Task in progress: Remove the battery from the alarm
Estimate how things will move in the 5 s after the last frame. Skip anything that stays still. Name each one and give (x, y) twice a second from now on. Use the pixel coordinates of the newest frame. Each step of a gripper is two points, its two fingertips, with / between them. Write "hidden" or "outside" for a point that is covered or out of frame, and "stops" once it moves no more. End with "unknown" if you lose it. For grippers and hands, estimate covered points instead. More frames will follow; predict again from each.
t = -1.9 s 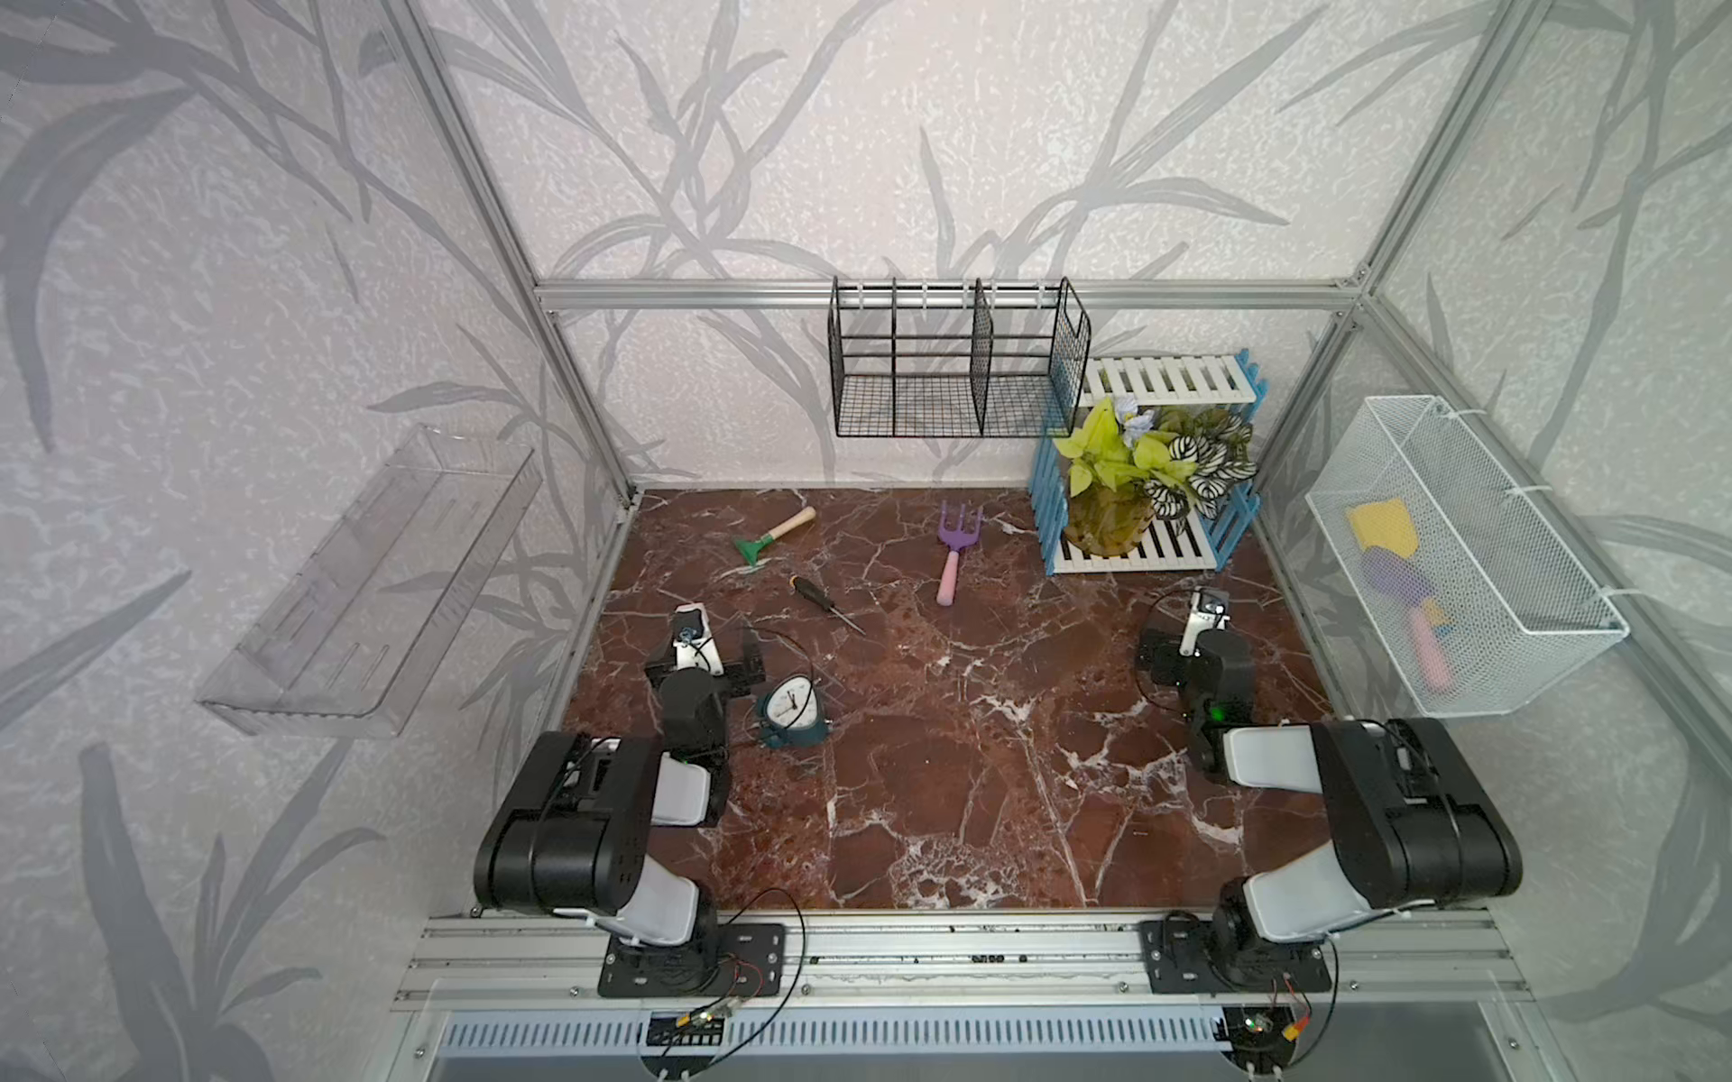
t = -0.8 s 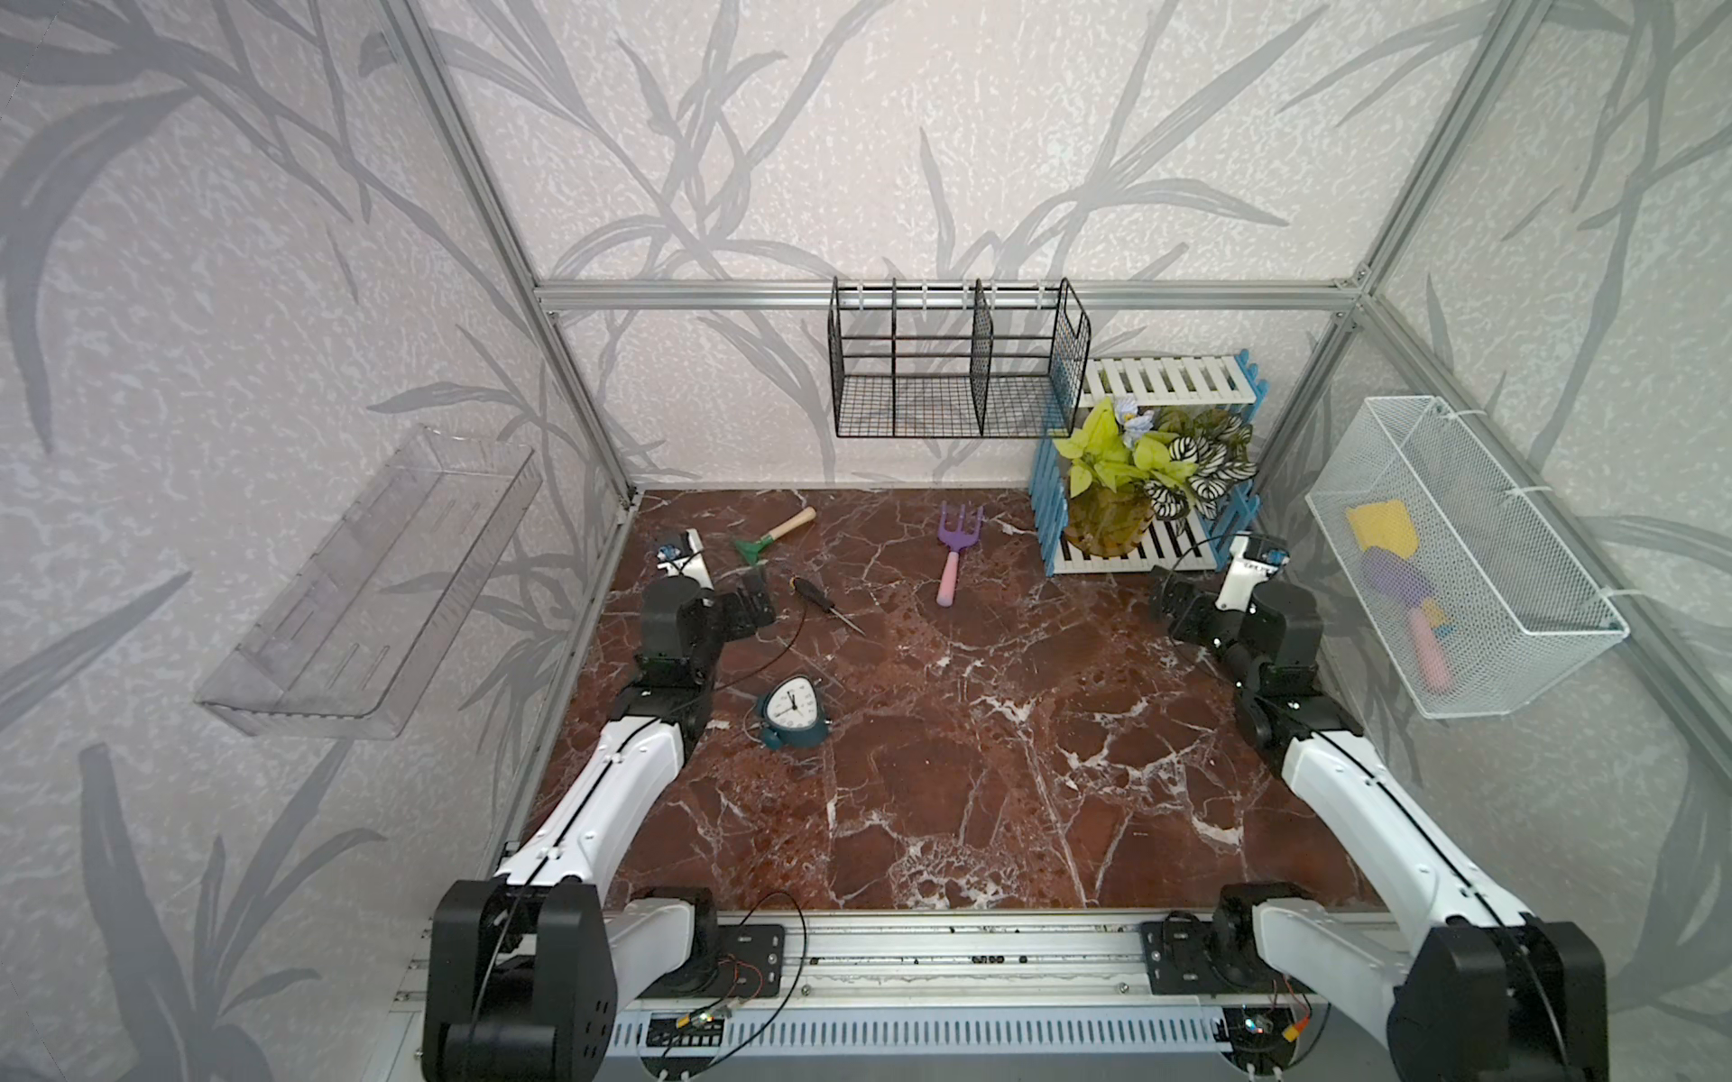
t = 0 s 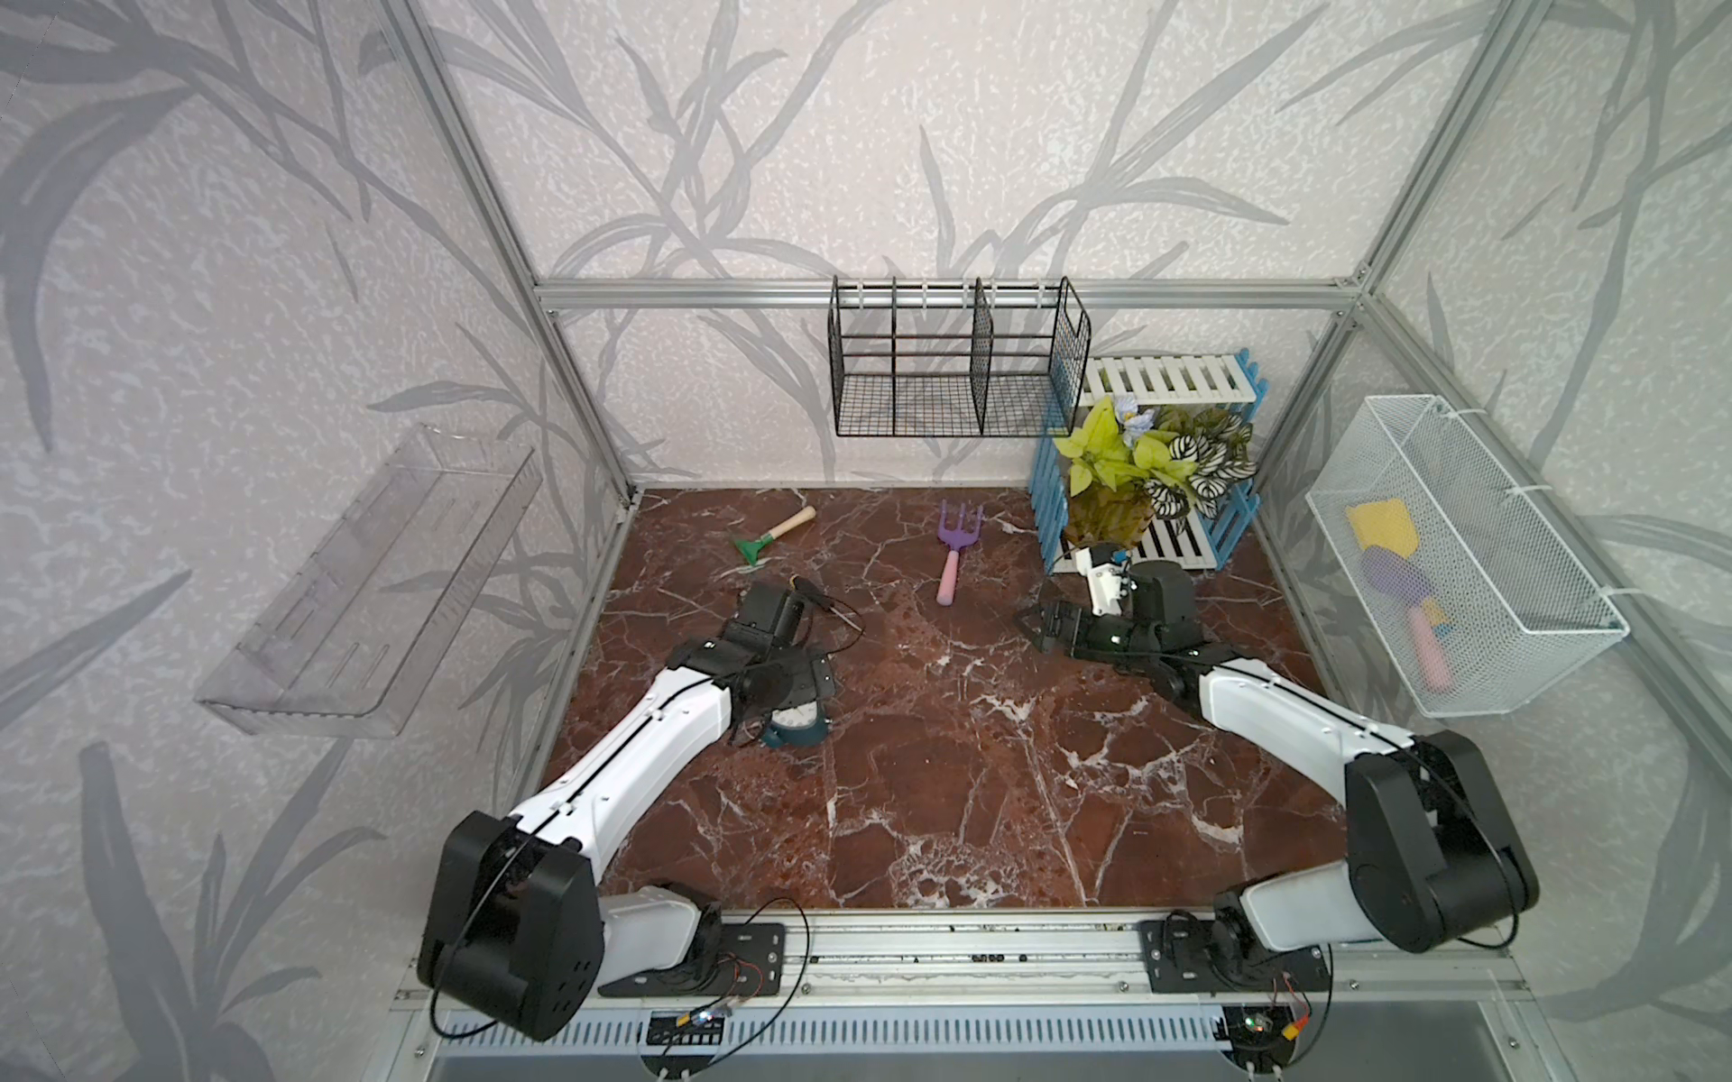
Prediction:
teal alarm clock: (790, 711) (790, 711) (790, 711) (858, 678) (900, 651) (903, 639) (907, 628) (920, 618) (977, 609) (992, 643) (998, 654)
left gripper: (812, 714)/(823, 668) (793, 730)/(825, 690) (786, 732)/(823, 696) (849, 691)/(870, 654) (891, 661)/(899, 622) (897, 654)/(900, 611) (904, 647)/(901, 601) (844, 618)/(839, 577) (855, 646)/(860, 608) (943, 698)/(931, 643) (989, 693)/(976, 642)
right gripper: (1023, 633)/(1034, 606) (1015, 636)/(1028, 609) (1013, 636)/(1026, 611) (982, 672)/(1006, 641) (955, 683)/(979, 645) (933, 666)/(947, 627) (912, 649)/(915, 609) (928, 636)/(932, 603) (993, 625)/(996, 592) (1008, 665)/(1007, 620) (1014, 680)/(1011, 626)

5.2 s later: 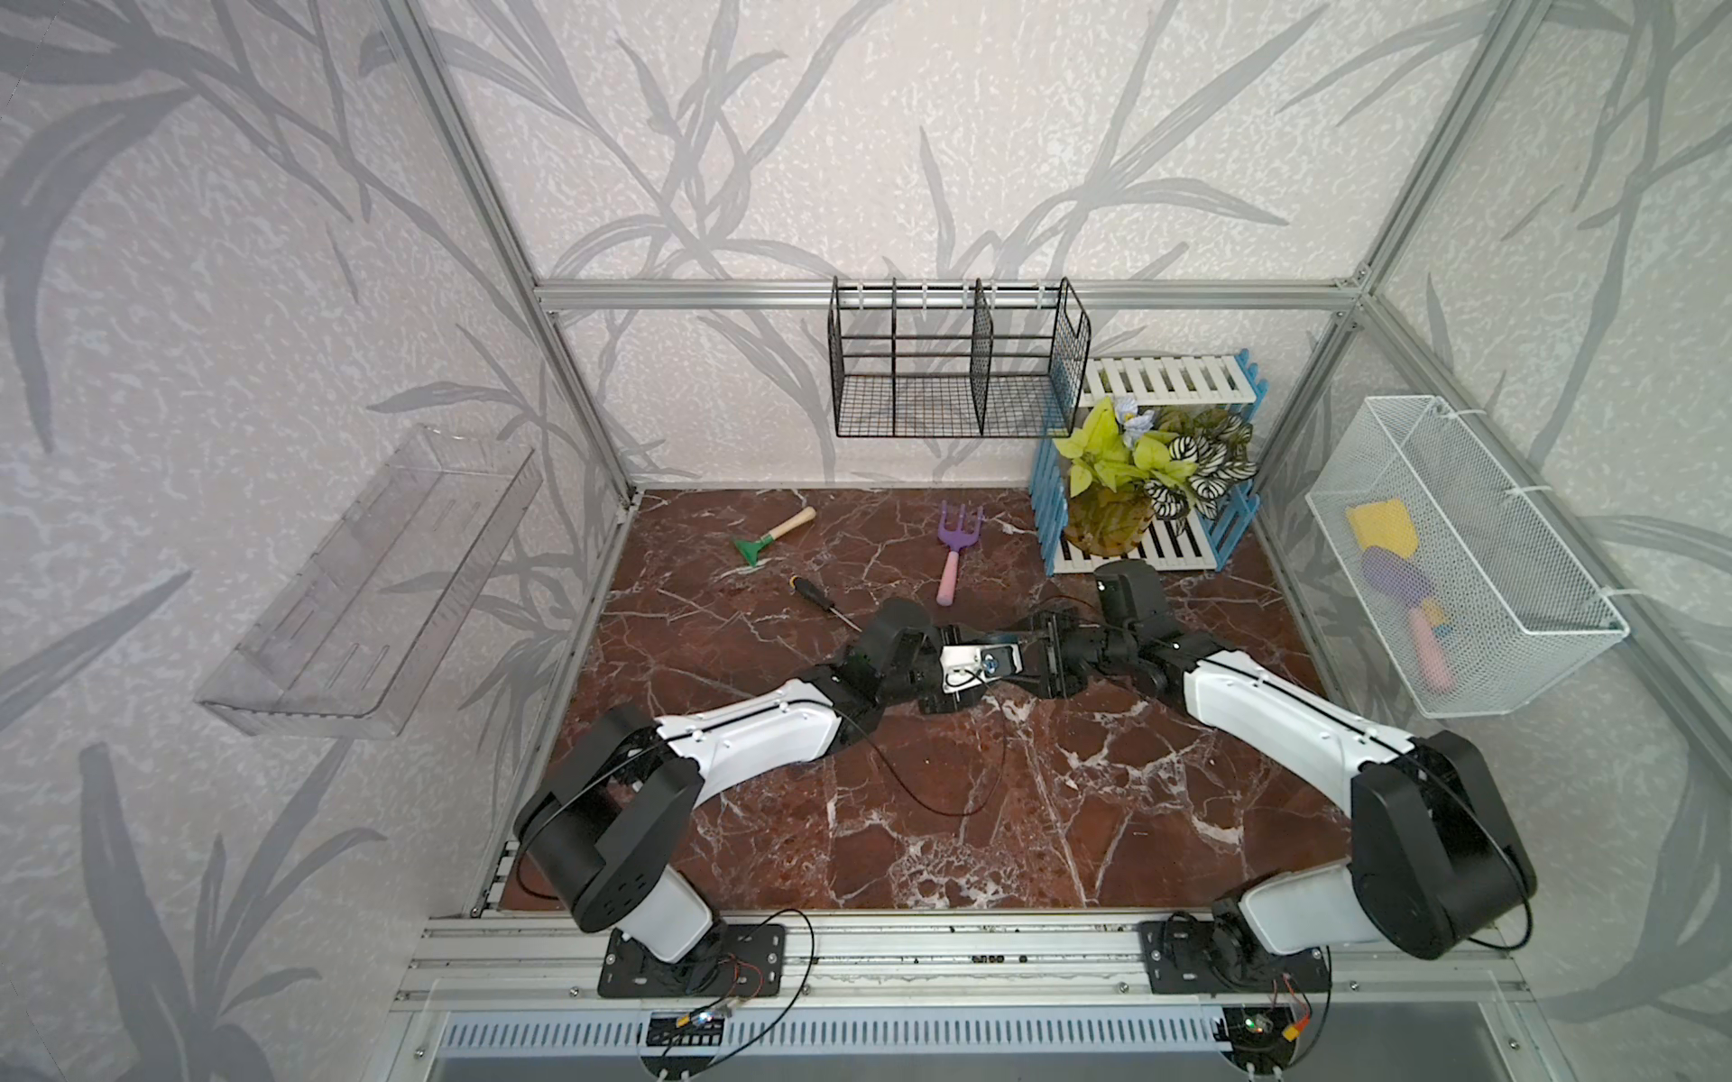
teal alarm clock: (999, 655) (951, 661) (926, 650) (937, 660) (939, 661) (937, 663) (930, 665) (930, 661) (926, 657) hidden (886, 705)
small black battery cover: hidden hidden (949, 647) (961, 657) (964, 658) (962, 660) (954, 660) (955, 656) (953, 652) hidden (974, 717)
left gripper: (1004, 682)/(993, 636) (960, 687)/(951, 635) (922, 674)/(920, 629) (926, 681)/(926, 641) (928, 680)/(928, 642) (927, 682)/(926, 644) (921, 682)/(919, 644) (920, 679)/(920, 642) (941, 688)/(939, 650) (972, 721)/(965, 680) (894, 722)/(892, 682)
right gripper: (1015, 682)/(1012, 625) (1029, 670)/(1035, 617) (1048, 653)/(1057, 619) (997, 663)/(999, 640) (987, 663)/(990, 645) (975, 663)/(977, 649) (965, 663)/(968, 649) (968, 654)/(970, 641) (1004, 660)/(1009, 643) (1072, 666)/(1076, 646) (994, 662)/(999, 647)

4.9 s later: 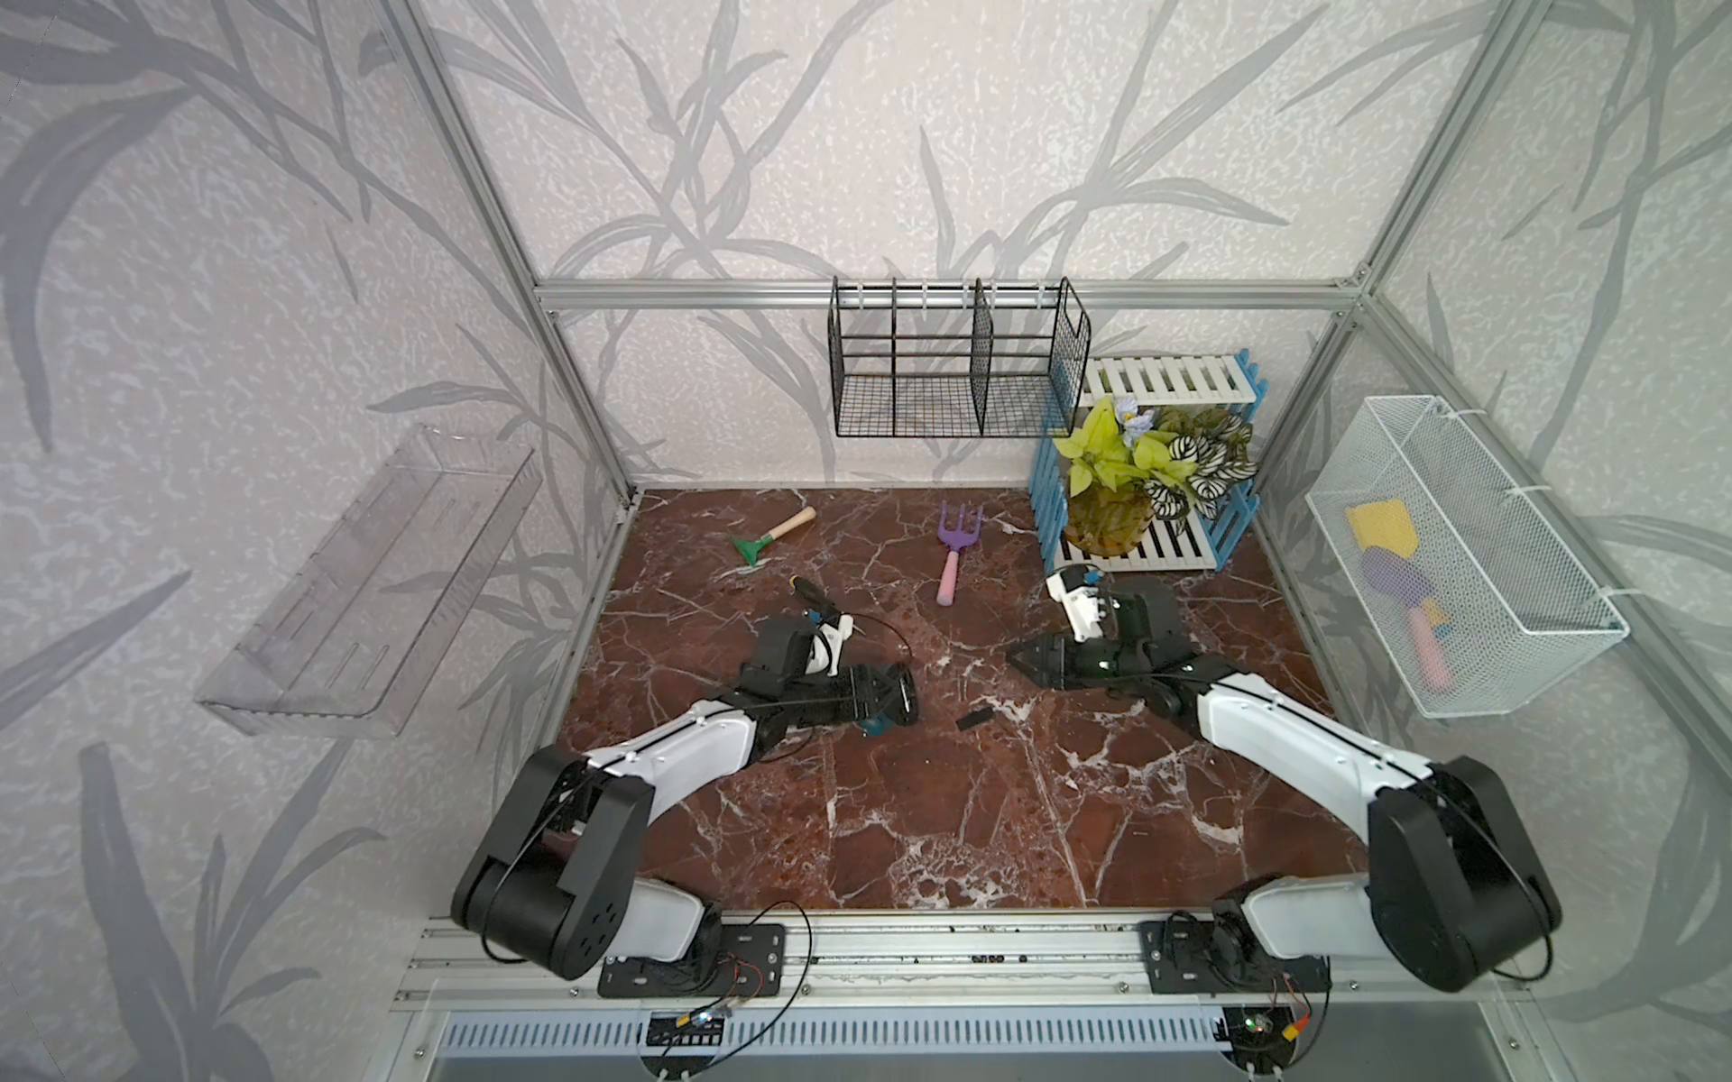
black-handled screwdriver: (823, 603) (823, 603) (823, 603) (823, 603) (823, 603) (823, 603) (852, 606) (983, 698) (1046, 741) stops
left gripper: (890, 717)/(888, 676) (904, 736)/(904, 698) (858, 688)/(869, 658) (820, 614)/(833, 581) (817, 579)/(847, 560) (806, 595)/(828, 587) (842, 603)/(863, 595) (978, 699)/(998, 689) (1000, 708)/(1013, 683) (920, 641)/(923, 590) (861, 730)/(806, 649)
right gripper: (1007, 660)/(1012, 644) (958, 668)/(964, 657) (959, 668)/(964, 657) (963, 666)/(969, 652) (974, 660)/(980, 646) (988, 660)/(993, 646) (1023, 660)/(1031, 644) (1100, 690)/(1112, 664) (1114, 709)/(1127, 680) (1072, 720)/(1082, 692) (1042, 709)/(1074, 720)

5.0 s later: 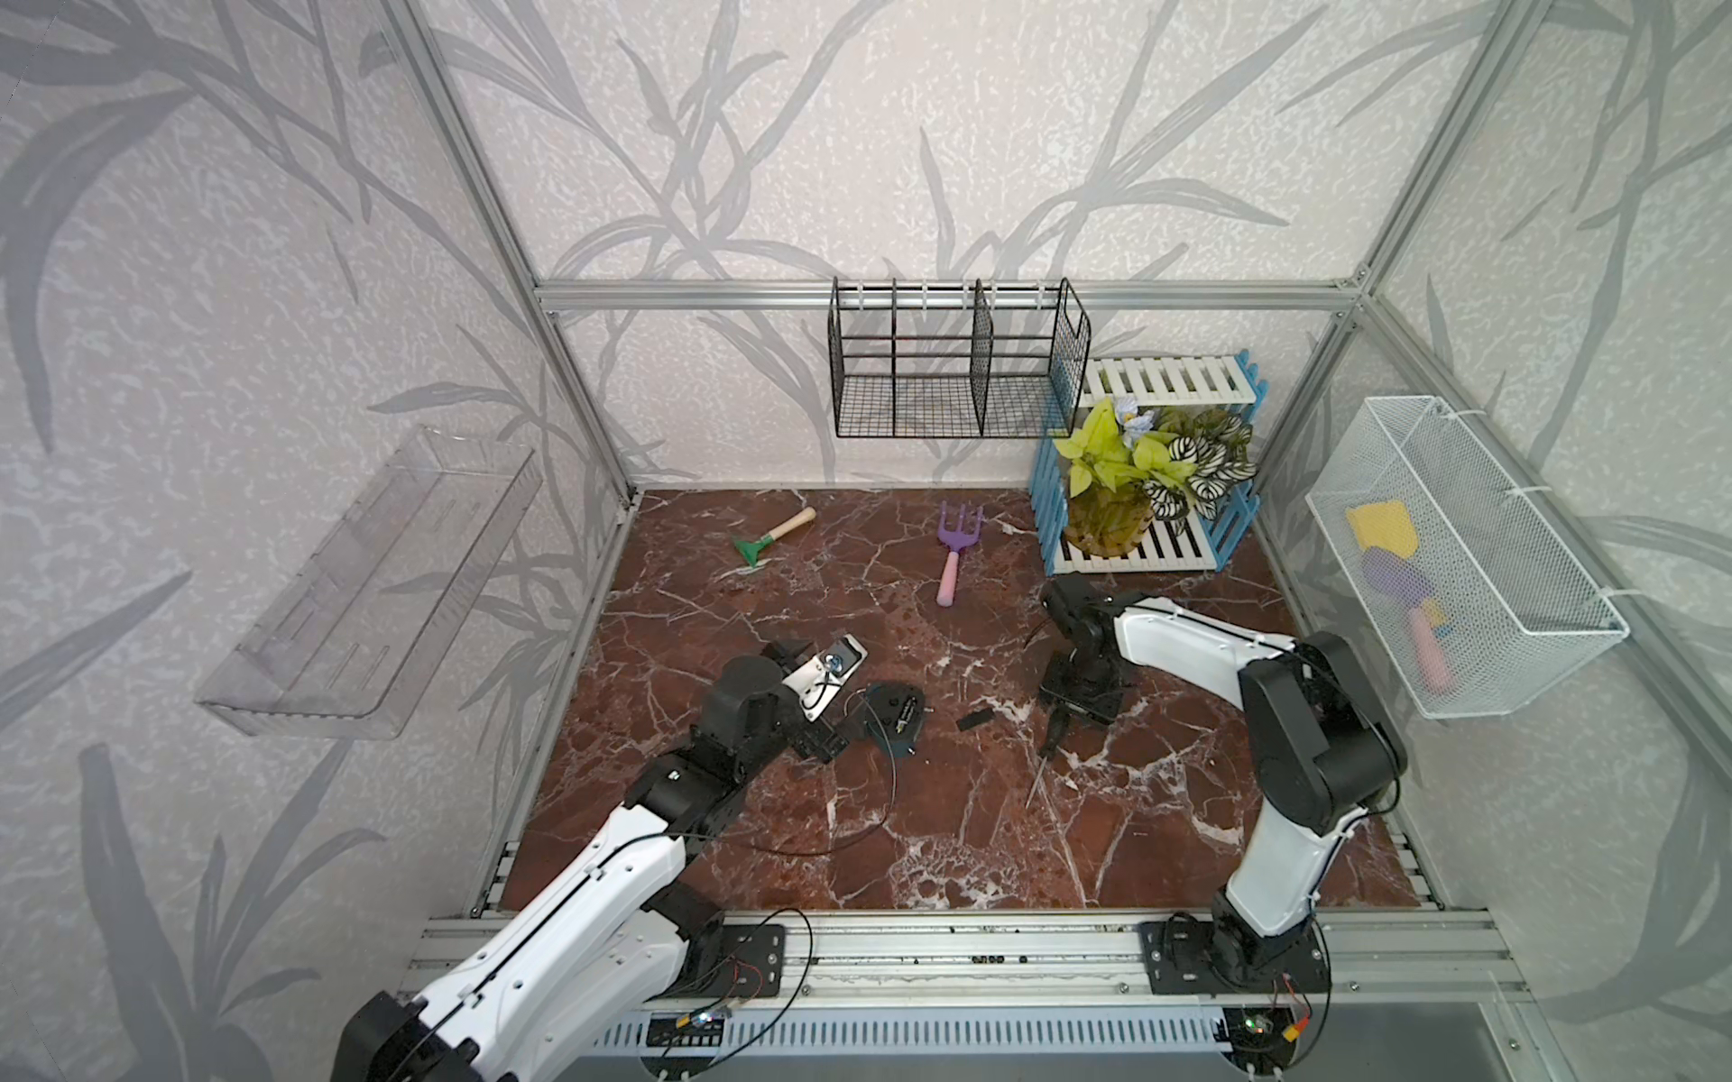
teal alarm clock: (888, 717) (888, 717) (888, 717) (888, 717) (892, 715) (900, 714) (951, 727) stops
black-handled screwdriver: (1047, 741) (1045, 744) (1055, 682) (1074, 657) (1068, 660) (1071, 658) (1076, 659) (1062, 643) (1035, 633) (1007, 644) (1007, 644)
left gripper: (861, 730)/(806, 649) (879, 760)/(861, 684) (912, 747)/(909, 687) (923, 749)/(917, 690) (918, 738)/(908, 681) (922, 740)/(917, 683) (970, 752)/(957, 695) (938, 751)/(932, 706) (946, 731)/(946, 693) (985, 703)/(985, 663) (988, 719)/(999, 679)
right gripper: (1042, 709)/(1074, 720) (1039, 717)/(1061, 722) (1064, 666)/(1074, 649) (1085, 633)/(1093, 617) (1076, 635)/(1084, 619) (1081, 636)/(1089, 619) (1085, 638)/(1093, 622) (1072, 625)/(1080, 609) (1040, 615)/(1050, 599) (1009, 625)/(1020, 609) (1007, 625)/(1018, 609)

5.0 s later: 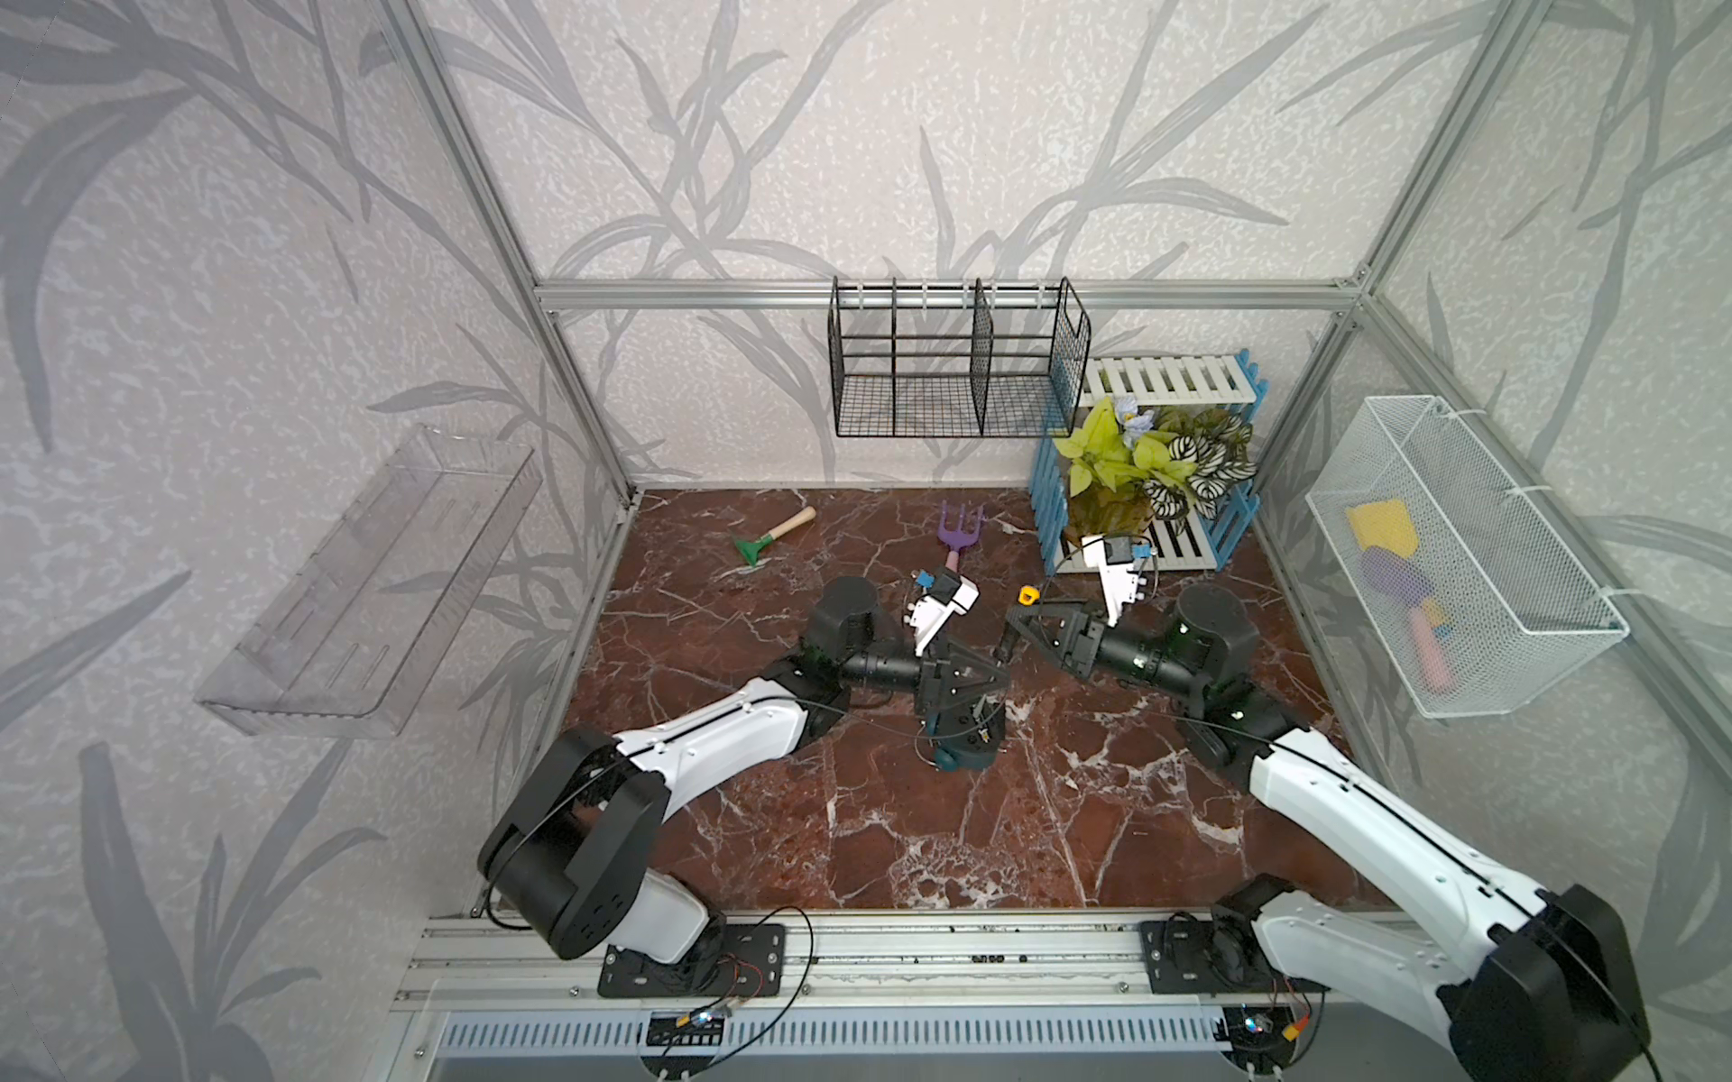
black-handled screwdriver: (1007, 644) (1014, 651) (1015, 646) (1035, 650) (1021, 680) (997, 684) (998, 687) (988, 693) (997, 703) (1012, 696) (1011, 688)
left gripper: (988, 720)/(999, 679) (988, 722)/(1004, 684) (982, 722)/(999, 682) (958, 741)/(954, 706) (947, 771)/(922, 728) (960, 761)/(930, 702) (973, 758)/(944, 701) stops
right gripper: (1007, 625)/(1018, 609) (1007, 620)/(1018, 604) (1001, 622)/(1012, 609) (1031, 641)/(1042, 625) (1016, 674)/(1027, 659) (992, 679)/(1008, 665) (993, 681)/(1009, 668) (981, 690)/(997, 677) (989, 704)/(1005, 691) (1005, 693)/(1022, 678) (1006, 680)/(1022, 665)

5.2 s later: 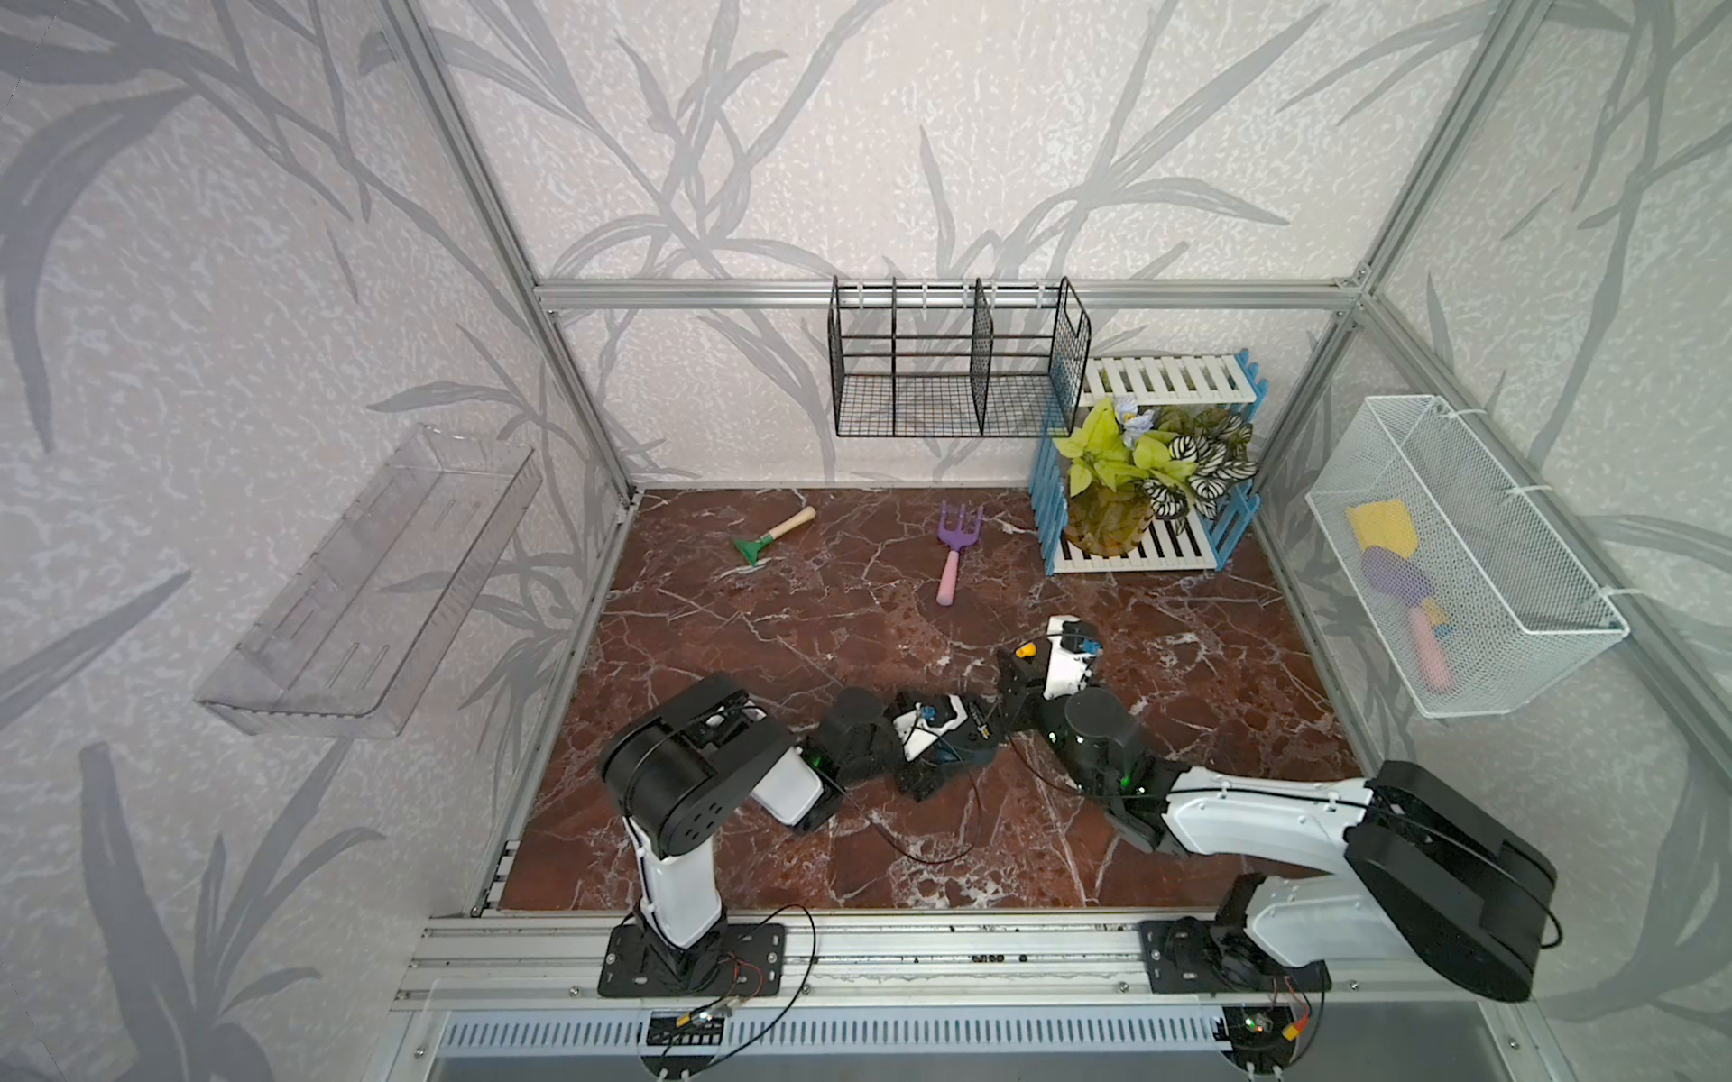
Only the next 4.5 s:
black-handled screwdriver: (1007, 687) (1031, 687) (1084, 694) (1143, 719) (1160, 732) stops
small black battery cover: (999, 720) (999, 720) (999, 720) (999, 720) (999, 720) (999, 720) (999, 720) (999, 720) (1002, 722) (1019, 680)
left gripper: (974, 757)/(944, 703) (974, 757)/(944, 703) (975, 751)/(945, 697) (967, 748)/(935, 694) (961, 752)/(931, 698) (908, 745)/(907, 685) (860, 735)/(879, 677) (850, 733)/(867, 675) (851, 733)/(870, 675) (889, 735)/(891, 662)
right gripper: (1001, 676)/(1018, 663) (1031, 687)/(1047, 671) (1078, 692)/(1094, 679) (1133, 705)/(1154, 701) (1144, 716)/(1178, 716) (1052, 715)/(1094, 719) (987, 723)/(1021, 722) (984, 718)/(1019, 716) (991, 722)/(1016, 718) (1014, 683)/(1029, 672)

